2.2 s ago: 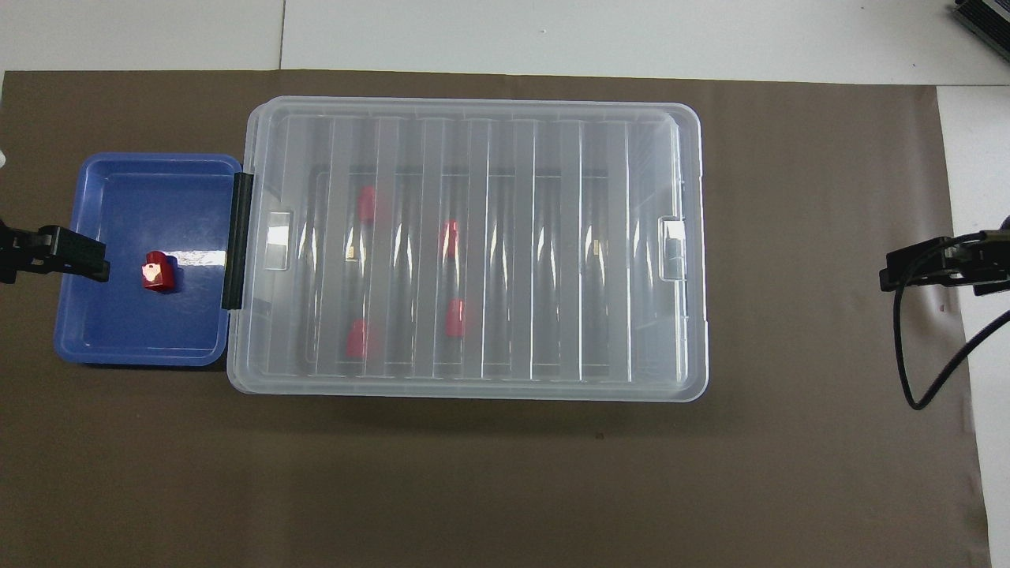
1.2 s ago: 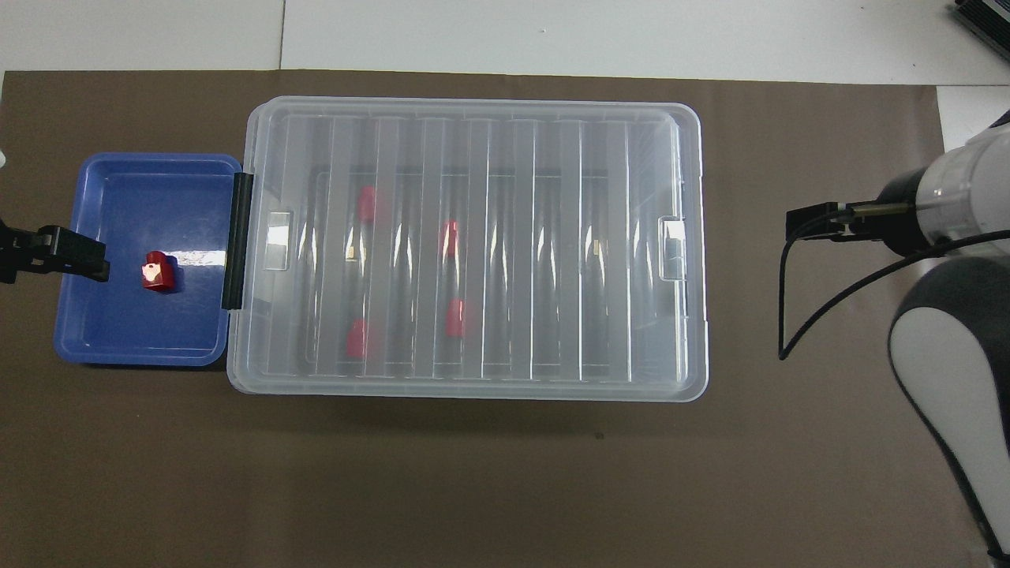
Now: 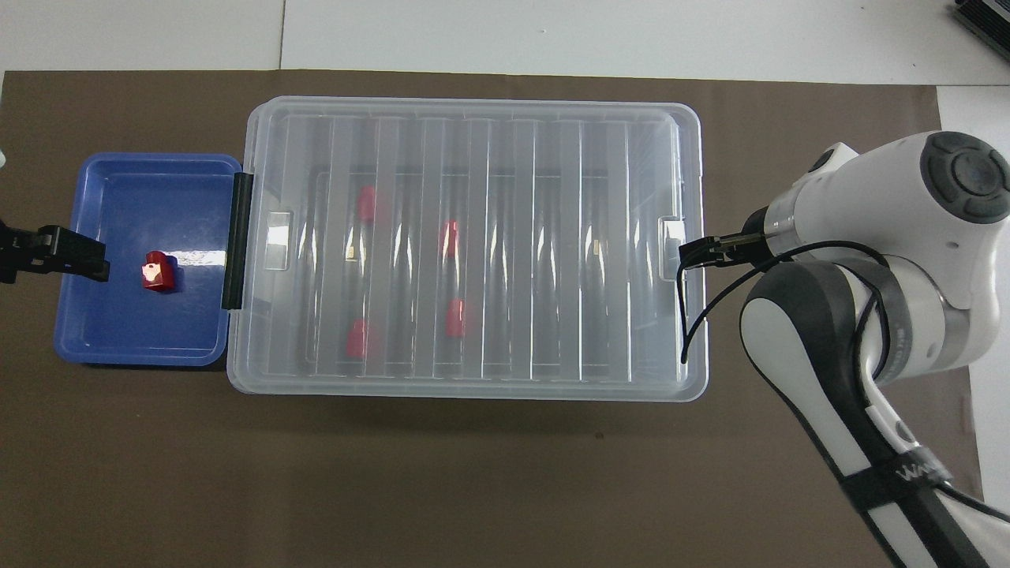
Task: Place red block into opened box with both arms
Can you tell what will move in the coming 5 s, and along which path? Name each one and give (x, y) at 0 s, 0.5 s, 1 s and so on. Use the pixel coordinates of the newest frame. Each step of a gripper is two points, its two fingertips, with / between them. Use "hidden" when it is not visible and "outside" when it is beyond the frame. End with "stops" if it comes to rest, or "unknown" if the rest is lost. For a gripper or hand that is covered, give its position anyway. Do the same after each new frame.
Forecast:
clear plastic box lid: (472, 246) (479, 246) (508, 246) (546, 246) (570, 246) (590, 246) (607, 247) (620, 248) stops
robot's left gripper: (97, 270)/(9, 273) (97, 270)/(9, 273) (97, 270)/(9, 273) (97, 270)/(9, 273) (100, 274)/(11, 276) (87, 247)/(1, 251) (121, 232)/(48, 234) (150, 263)/(88, 268) (175, 274)/(118, 287) (170, 275)/(135, 285) (163, 269)/(142, 275)
robot's right gripper: (753, 254)/(691, 260) (762, 252)/(700, 258) (793, 243)/(726, 253) (830, 239)/(762, 247) (854, 240)/(784, 245) (873, 241)/(803, 244) (893, 243)/(821, 246) (912, 246)/(838, 248) (918, 245)/(843, 247) (922, 246)/(845, 244) (976, 276)/(887, 273)

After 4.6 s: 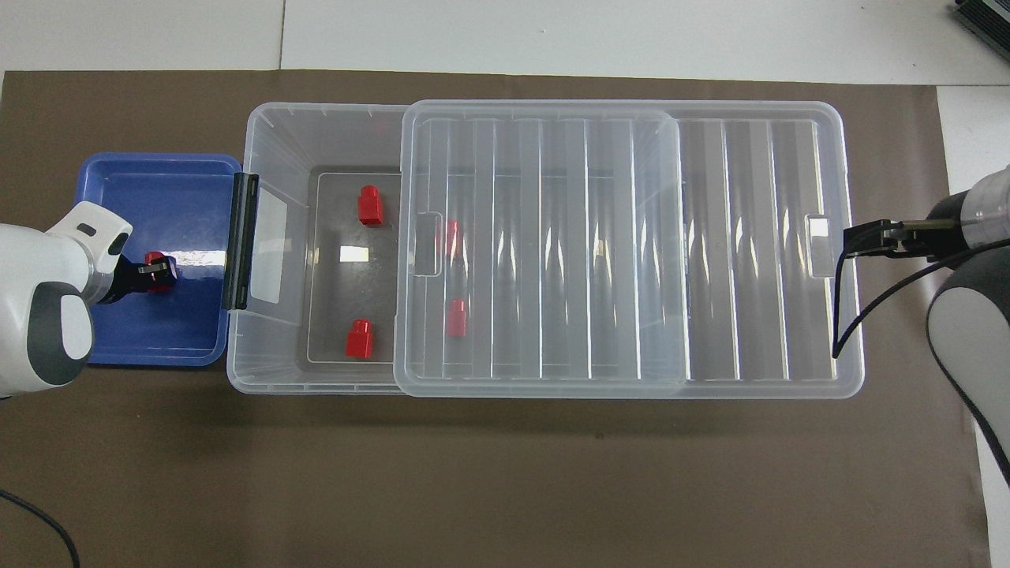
red block: (158, 271) (150, 257) (134, 224) (218, 222) (297, 227) (349, 239) hidden hidden (366, 254) stops
robot's left gripper: (168, 276)/(138, 284) (161, 261)/(140, 267) (151, 225)/(125, 232) (263, 212)/(239, 225) (328, 209)/(307, 222) (359, 236)/(339, 247) (373, 252)/(354, 261) (379, 259)/(361, 267) (382, 256)/(355, 268) (386, 237)/(333, 262) (370, 232)/(312, 260)
robot's right gripper: (928, 250)/(850, 247) (980, 278)/(890, 275) (968, 278)/(881, 274) stops

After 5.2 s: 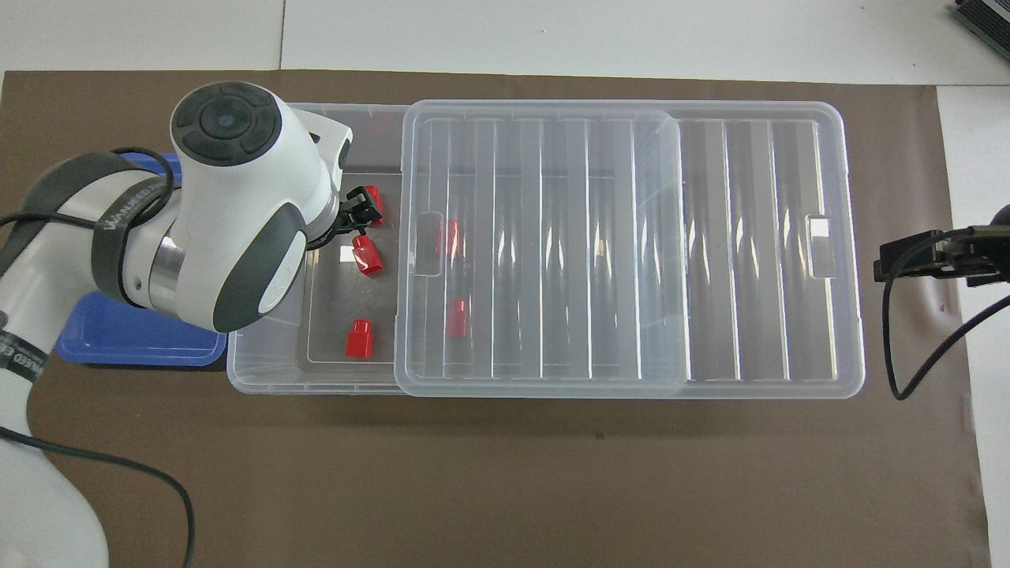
clear plastic box lid: (625, 248) (625, 248) (625, 248) (624, 248) (612, 248) (569, 247) (536, 246) (503, 246) (479, 246) stops
robot's left gripper: (356, 227)/(294, 256) (221, 211)/(140, 232) (89, 231)/outside (28, 245)/outside outside outside (64, 249)/outside (86, 246)/outside stops
robot's right gripper: (970, 275)/(883, 270) (978, 251)/(916, 254) (908, 247)/(907, 247) (873, 241)/(873, 241) (845, 236)/(845, 236) (800, 232)/(799, 232) (764, 234)/(764, 234) (732, 238)/(732, 238) (712, 240)/(712, 240) (713, 240)/(713, 240) (797, 228)/(761, 232)

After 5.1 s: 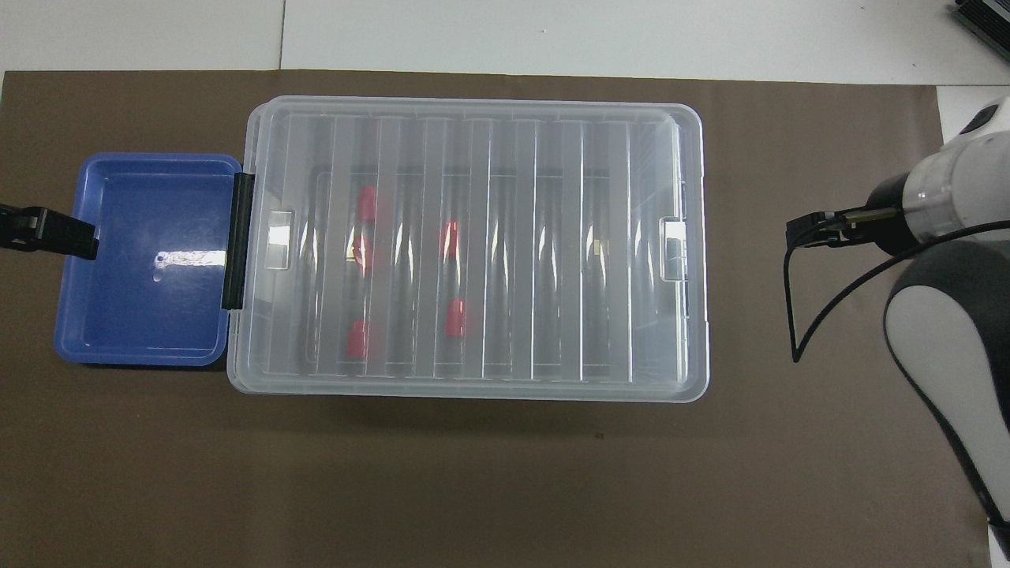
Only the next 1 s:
robot's right gripper: (844, 234)/(791, 237) (963, 281)/(877, 274) (972, 277)/(885, 274)

